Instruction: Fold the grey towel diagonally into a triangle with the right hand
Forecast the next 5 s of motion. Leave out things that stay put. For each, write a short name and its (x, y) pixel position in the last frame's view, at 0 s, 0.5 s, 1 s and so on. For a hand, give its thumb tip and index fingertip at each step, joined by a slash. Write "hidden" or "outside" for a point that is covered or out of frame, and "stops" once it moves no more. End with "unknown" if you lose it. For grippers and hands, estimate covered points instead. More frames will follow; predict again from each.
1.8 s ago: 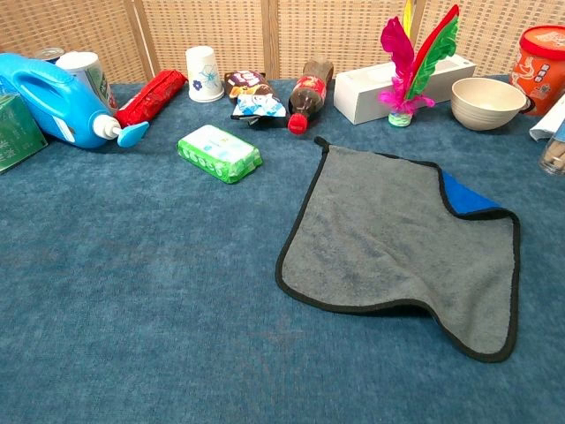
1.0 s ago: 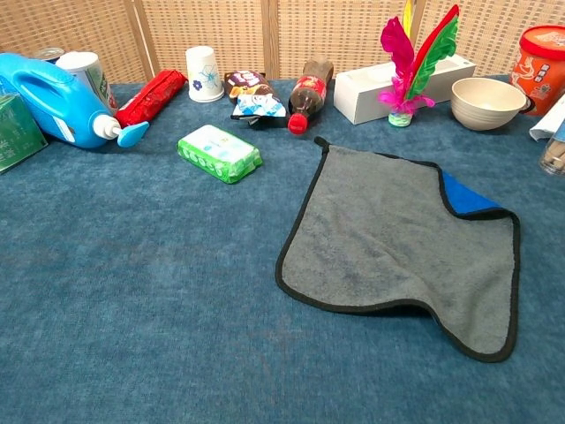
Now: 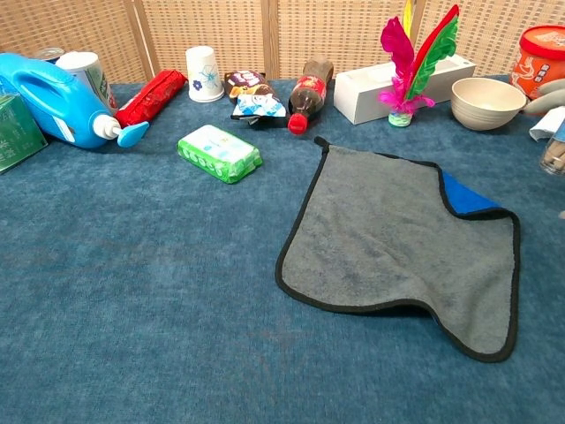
right robot hand: (560, 215)/(523, 110) (518, 223)/(484, 132) (487, 228)/(457, 148) (478, 227)/(452, 160) (479, 219)/(457, 164) (479, 214)/(468, 175) (478, 212)/(481, 192) (477, 204)/(484, 193) (473, 197)/(482, 191) (461, 196)/(469, 188) (445, 208)/(453, 197)

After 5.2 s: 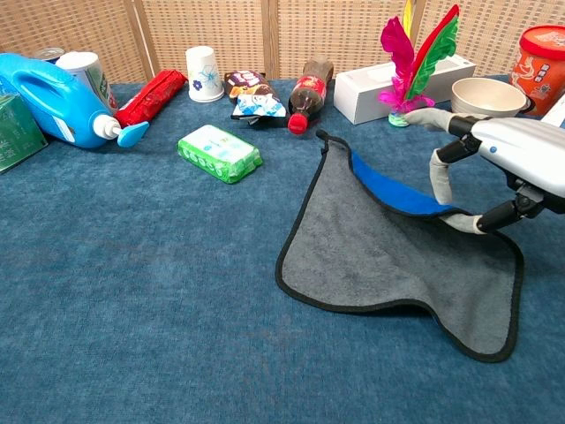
grey and blue towel: (399, 250) (394, 254) (390, 255) (387, 257) (383, 258) (380, 259) stops
right robot hand: (439, 216)/(445, 203) (411, 229)/(415, 216) (377, 232)/(382, 219) (350, 236)/(356, 223) (329, 248)/(334, 235) (313, 260)/(317, 246) (310, 266)/(315, 253) (311, 276)/(316, 263) (296, 276)/(303, 260) (269, 262)/(281, 239) (294, 227)/(301, 203)

